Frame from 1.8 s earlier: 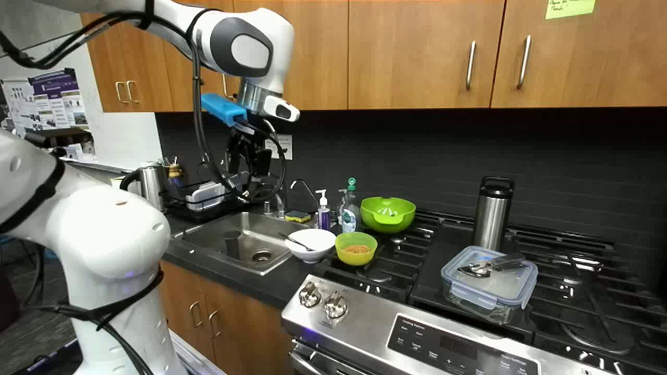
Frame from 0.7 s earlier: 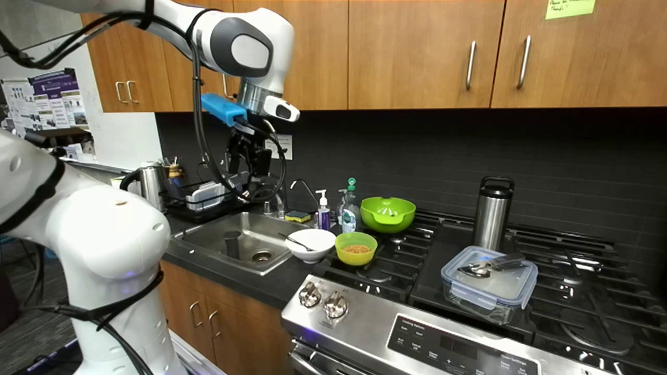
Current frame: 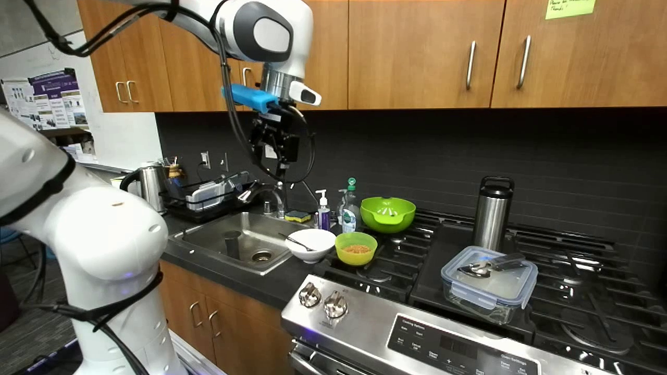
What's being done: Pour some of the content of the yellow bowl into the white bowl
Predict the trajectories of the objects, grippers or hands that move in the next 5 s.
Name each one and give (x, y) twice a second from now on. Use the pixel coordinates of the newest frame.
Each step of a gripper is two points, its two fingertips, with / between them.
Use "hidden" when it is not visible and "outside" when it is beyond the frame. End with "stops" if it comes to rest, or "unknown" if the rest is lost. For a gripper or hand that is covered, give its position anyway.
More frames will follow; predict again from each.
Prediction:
gripper: (278, 179)/(257, 166) (312, 181)/(286, 170) (333, 189)/(305, 179) (351, 201)/(322, 191) (367, 213)/(337, 203) (378, 222)/(347, 213) (384, 232)/(352, 223) stops

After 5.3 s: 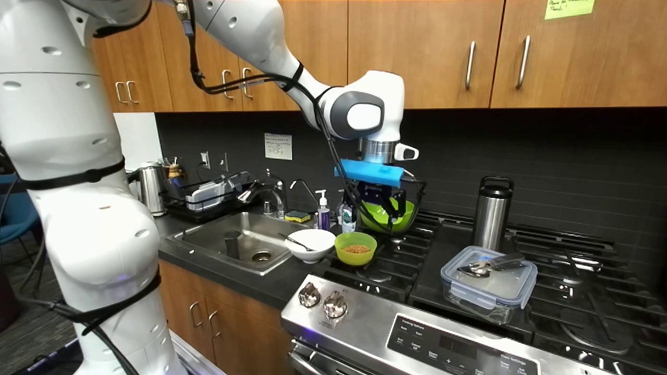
gripper: (389, 230)/(356, 222) (389, 230)/(356, 222) (386, 233)/(354, 225) (384, 237)/(352, 229) (389, 238)/(358, 232) (395, 242)/(364, 236) (396, 246)/(366, 239) (396, 249)/(366, 242) (393, 255)/(364, 247) (385, 259)/(369, 254) (376, 256)/(373, 255)

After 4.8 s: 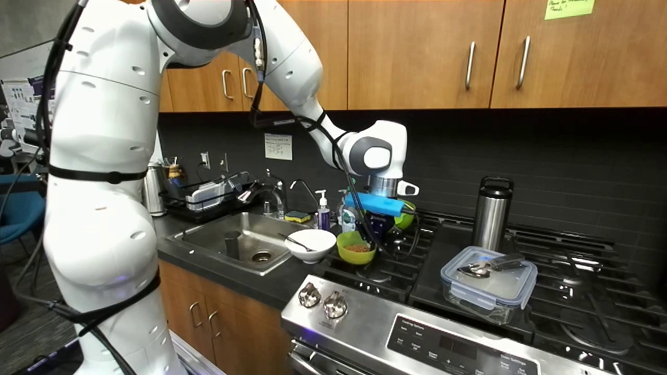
small yellow bowl: (356, 248) (355, 247) (353, 246) (349, 241) (345, 237) (344, 237) (342, 236) (339, 234) (337, 232) stops
gripper: (378, 258)/(373, 256) (374, 254)/(372, 253) (373, 251)/(372, 250) (368, 243)/(367, 243) (363, 240)/(362, 240) (362, 241)/(361, 240) (360, 240)/(359, 239) (356, 237)/(355, 237) (355, 233)/(354, 233) stops

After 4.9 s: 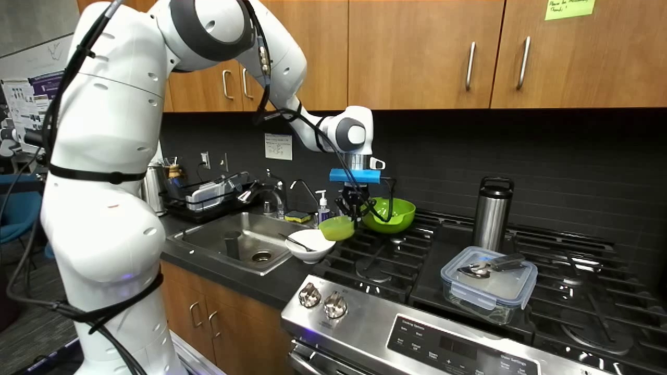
gripper: (355, 228)/(354, 228) (355, 228)/(354, 228) (356, 227)/(355, 227) (354, 225)/(352, 225) (352, 224)/(351, 224) (351, 224)/(350, 224) (351, 223)/(349, 224) (348, 223)/(347, 223) (347, 220)/(346, 220) stops

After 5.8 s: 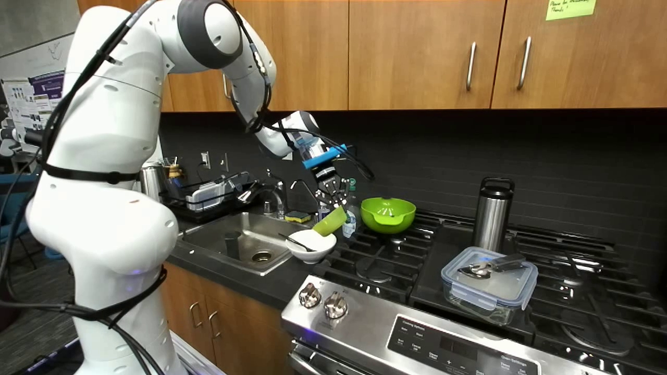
small yellow bowl: (330, 221) (333, 219) (334, 218) (333, 217) (331, 215) (331, 214) (331, 213) (332, 210) stops
gripper: (345, 212)/(344, 213) (348, 209)/(347, 210) (348, 206)/(347, 207) (348, 203)/(347, 204) (342, 203)/(341, 203) (342, 201)/(342, 202) (341, 200)/(340, 201) (342, 197)/(341, 197) stops

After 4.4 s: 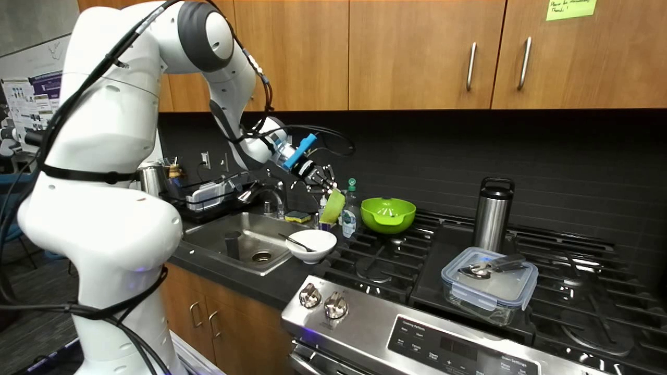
small yellow bowl: (332, 206) (331, 206) (331, 204) (329, 203) (328, 203) (327, 202) (327, 202) (327, 202) (326, 202) (321, 203) (316, 208)

